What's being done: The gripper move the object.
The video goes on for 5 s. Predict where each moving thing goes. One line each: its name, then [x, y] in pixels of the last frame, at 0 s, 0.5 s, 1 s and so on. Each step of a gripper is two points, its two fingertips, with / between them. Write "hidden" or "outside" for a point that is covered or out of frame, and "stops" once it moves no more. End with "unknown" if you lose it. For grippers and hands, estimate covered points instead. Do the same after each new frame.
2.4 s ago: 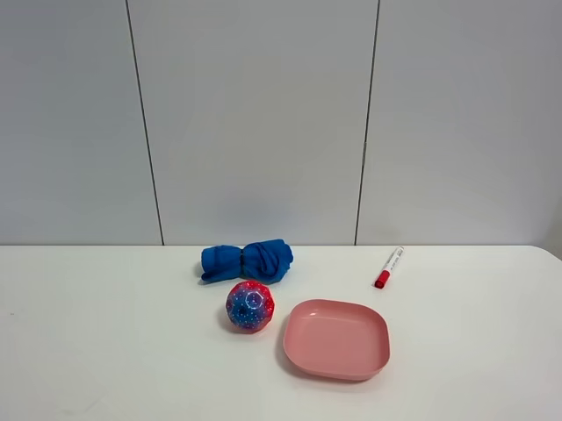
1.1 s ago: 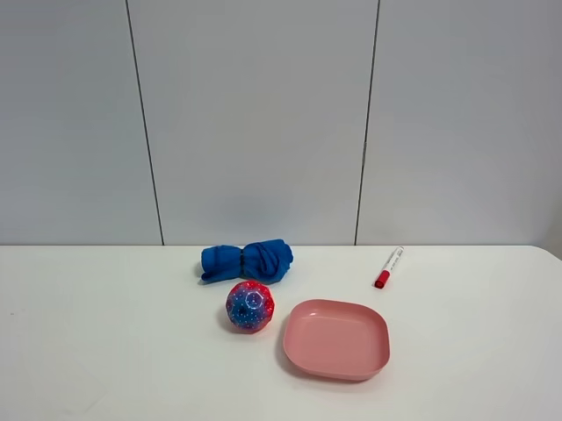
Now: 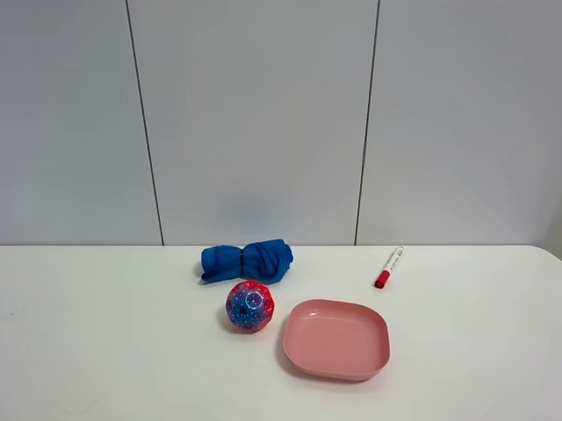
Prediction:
black robot gripper: outside outside [421, 153]/[495, 159] [384, 247]/[453, 239] [359, 310]/[418, 291] [352, 323]/[407, 302] [336, 314]/[389, 297] [282, 236]/[334, 221] [249, 226]/[286, 201] [235, 264]/[258, 246] [238, 260]/[250, 250]

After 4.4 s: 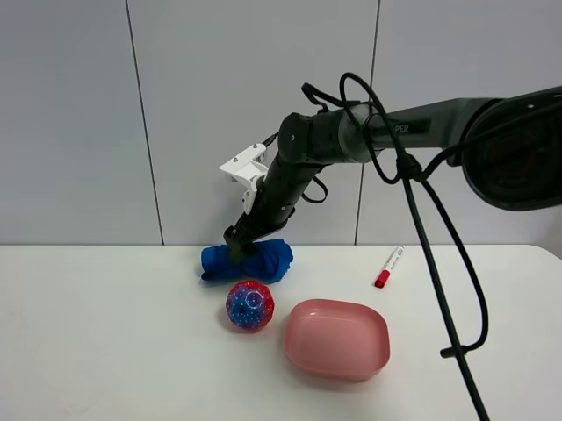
rolled blue cloth: [248, 262] [248, 261] [257, 207] [301, 112] [400, 7] [464, 71] [490, 209] [501, 307] [484, 334] [477, 345] [477, 345]
black robot gripper: [235, 262]/[261, 243] [235, 269]/[248, 259] [250, 212]/[260, 204] [259, 175]/[268, 167] outside [446, 72]/[457, 62] [473, 204]/[488, 198] [484, 297]/[513, 295] [466, 319]/[530, 321] outside outside

